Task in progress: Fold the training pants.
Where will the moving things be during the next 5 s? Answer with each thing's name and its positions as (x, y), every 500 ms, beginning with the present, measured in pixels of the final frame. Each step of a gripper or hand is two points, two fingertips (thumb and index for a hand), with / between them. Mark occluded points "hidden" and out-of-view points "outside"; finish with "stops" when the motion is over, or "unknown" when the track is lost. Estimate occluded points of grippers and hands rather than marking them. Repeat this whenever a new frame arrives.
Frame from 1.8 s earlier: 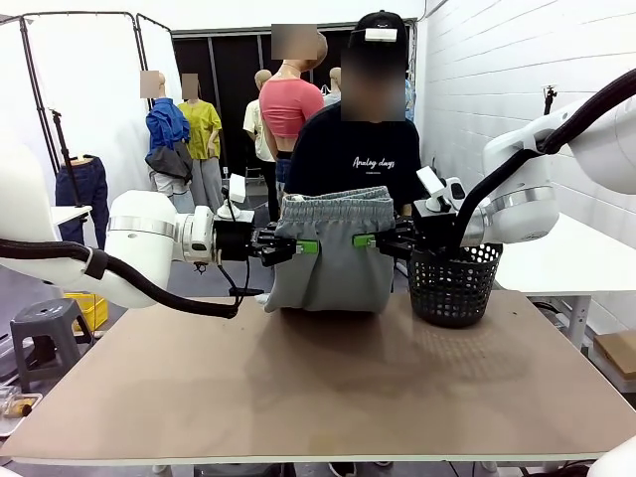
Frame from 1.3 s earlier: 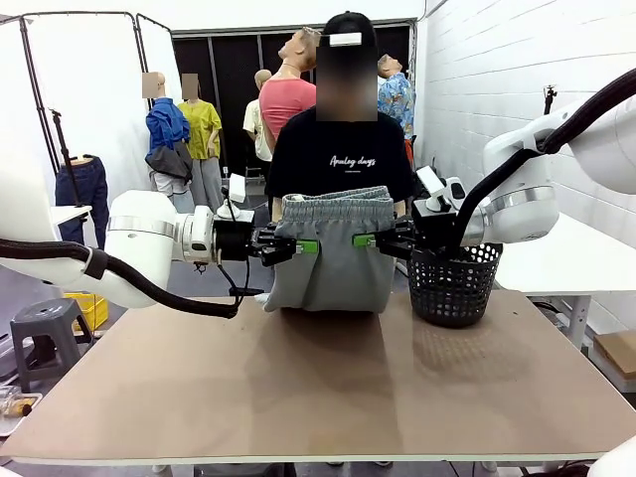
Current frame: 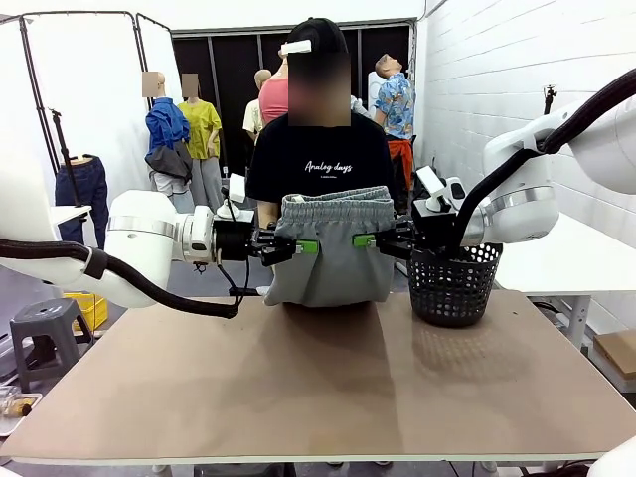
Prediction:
hand on the left: outside outside (287, 223)/(291, 236) (294, 170)/(286, 189) (299, 179)/(292, 193) (299, 170)/(292, 185) (298, 176)/(302, 186) (298, 181)/(311, 188) (306, 172)/(317, 182) (298, 165)/(304, 179) (293, 170)/(296, 184)
hand on the right: outside outside outside (354, 169)/(364, 184) (349, 168)/(350, 176) (356, 172)/(351, 179) (356, 178)/(347, 182) (358, 183)/(346, 186) (374, 181)/(362, 185) (378, 170)/(366, 180) (373, 174)/(368, 190)

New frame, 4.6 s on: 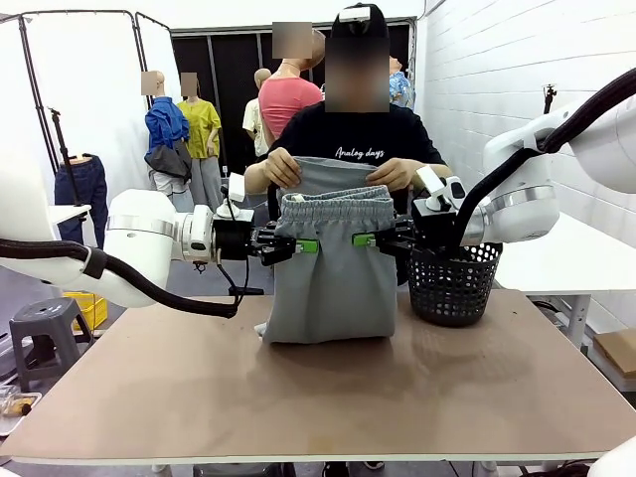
gray training pants: (333, 255) (333, 264) (334, 273) stops
hand on the left: (295, 164)/(301, 179) (292, 171)/(294, 185) (289, 179)/(288, 192) (292, 184)/(289, 195) (294, 186)/(283, 188) (304, 186)/(310, 186) (334, 191)/(338, 207) (349, 194)/(344, 220) stops
hand on the right: (378, 168)/(366, 179) (372, 176)/(368, 193) (367, 184)/(371, 207) (356, 188)/(370, 212) (350, 197)/(364, 221) (354, 200)/(362, 225) (356, 199)/(361, 222) outside outside outside outside

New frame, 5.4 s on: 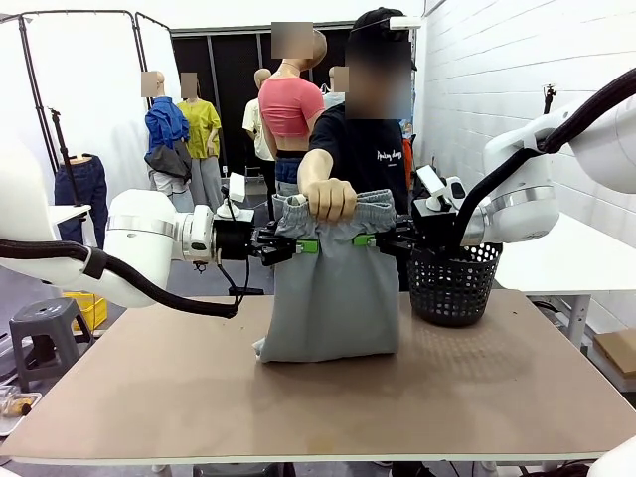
robot's left gripper: (318, 246)/(318, 245) (318, 246)/(318, 245) (318, 249)/(318, 244) (314, 253)/(315, 237) (306, 256)/(308, 233) (301, 257)/(301, 235) (293, 247)/(287, 227) (286, 249)/(277, 229) (289, 252)/(280, 232) (293, 257)/(286, 237) (298, 265)/(294, 245)
robot's right gripper: (352, 238)/(353, 240) (352, 238)/(353, 240) (352, 236)/(354, 243) (353, 228)/(361, 248) (356, 225)/(366, 250) (364, 227)/(371, 251) (375, 230)/(377, 252) (379, 226)/(378, 247) (375, 228)/(378, 249) (372, 237)/(380, 258) (362, 242)/(370, 263)

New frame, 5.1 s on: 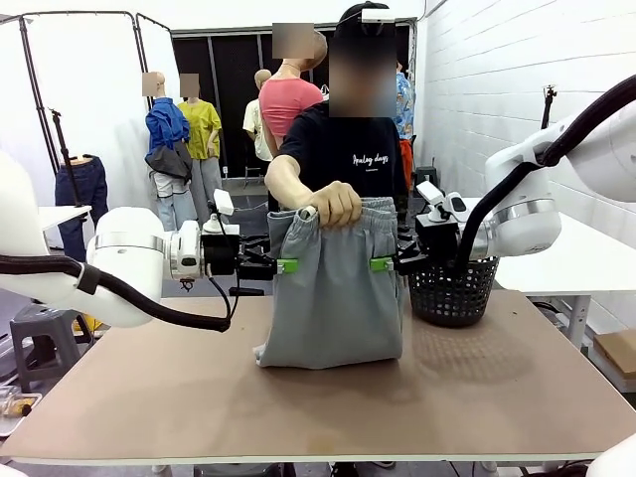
hand on the left: (358, 202)/(354, 222) (358, 204)/(354, 224) (356, 205)/(352, 225) (356, 205)/(352, 225) (356, 205)/(352, 225) (353, 206)/(357, 226) (363, 205)/(356, 227) (377, 192)/(368, 214) outside outside outside
robot's left gripper: (299, 265)/(294, 245) (304, 266)/(300, 246) (312, 272)/(308, 252) (320, 272)/(317, 253) (324, 264)/(322, 254) (321, 258)/(321, 256) stops
robot's right gripper: (360, 245)/(369, 265) (357, 251)/(368, 270) (353, 248)/(361, 266) (346, 246)/(354, 263) (344, 250)/(347, 258) (345, 255)/(346, 257) stops

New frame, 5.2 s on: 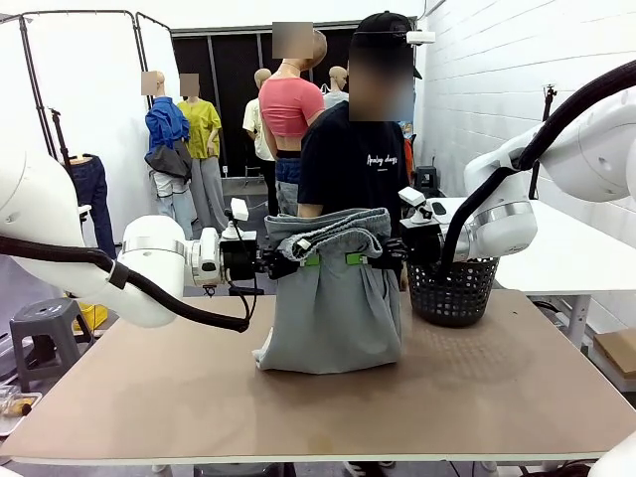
gray training pants: (332, 291) (332, 291) (332, 291) (332, 291) (332, 291) (332, 291) (332, 291) (332, 288) (329, 270) (324, 242) (321, 220)
black perforated basket: (453, 282) (453, 282) (453, 282) (453, 282) (451, 279) (445, 270) (438, 248) (446, 219) (472, 210) (498, 215) (501, 215)
hand on the left: outside outside outside outside outside outside (419, 228)/(436, 239) (433, 208)/(449, 216) (475, 200)/(485, 207) (506, 200)/(511, 211) (489, 211)/(503, 224)
hand on the right: (400, 279)/(403, 291) outside outside outside outside outside (434, 210)/(448, 217) (424, 187)/(437, 194) outside (465, 194)/(478, 202) (467, 185)/(473, 198)
robot's left gripper: (320, 259)/(319, 257) (320, 259)/(319, 257) (320, 259)/(319, 257) (320, 259)/(319, 257) (320, 259)/(319, 257) (320, 259)/(319, 257) (320, 259)/(319, 257) (319, 257)/(319, 256) (317, 227)/(317, 225) (316, 178)/(316, 177) (321, 146)/(321, 145)
robot's right gripper: (345, 258)/(346, 259) (345, 258)/(346, 259) (345, 258)/(346, 259) (345, 258)/(346, 259) (345, 258)/(346, 259) (345, 258)/(346, 259) (345, 258)/(346, 259) (344, 256)/(345, 258) (342, 224)/(342, 226) (332, 183)/(333, 184) (329, 157)/(329, 159)

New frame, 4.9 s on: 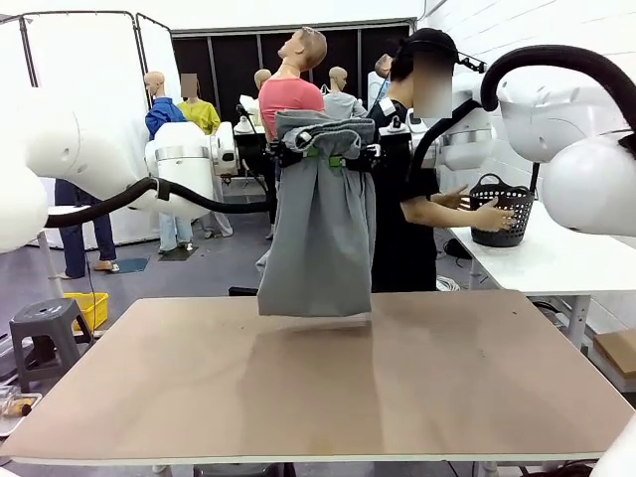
gray training pants: (321, 218) (322, 229) (324, 250) (325, 281) (325, 309) (325, 317) (324, 319) (323, 322) (322, 328) (322, 330) (322, 324)
hand on the left: (497, 199)/(514, 213) (456, 258)/(459, 270) (438, 286)/(435, 297) (423, 286)/(419, 298) outside outside outside outside outside outside outside
hand on the right: (467, 185)/(473, 198) outside outside outside (434, 138)/(438, 130) (428, 121)/(432, 111) (425, 116)/(429, 106) (424, 115)/(428, 105) (426, 119)/(430, 109) outside outside
robot's left gripper: (321, 147)/(320, 146) (322, 164)/(321, 163) (315, 207)/(315, 206) (312, 262)/(313, 261) (308, 297)/(309, 297) (310, 294)/(310, 294) (310, 297)/(310, 298) (308, 298)/(307, 299) (308, 304)/(307, 306) (308, 306)/(308, 307) (310, 294)/(309, 296)
robot's right gripper: (329, 159)/(329, 160) (332, 179)/(332, 181) (341, 212)/(342, 214) (346, 263)/(347, 263) (347, 299)/(348, 298) (347, 296)/(347, 294) (341, 297)/(341, 295) (338, 299)/(338, 297) (337, 304)/(336, 302) (337, 306)/(337, 304) (337, 295)/(337, 293)

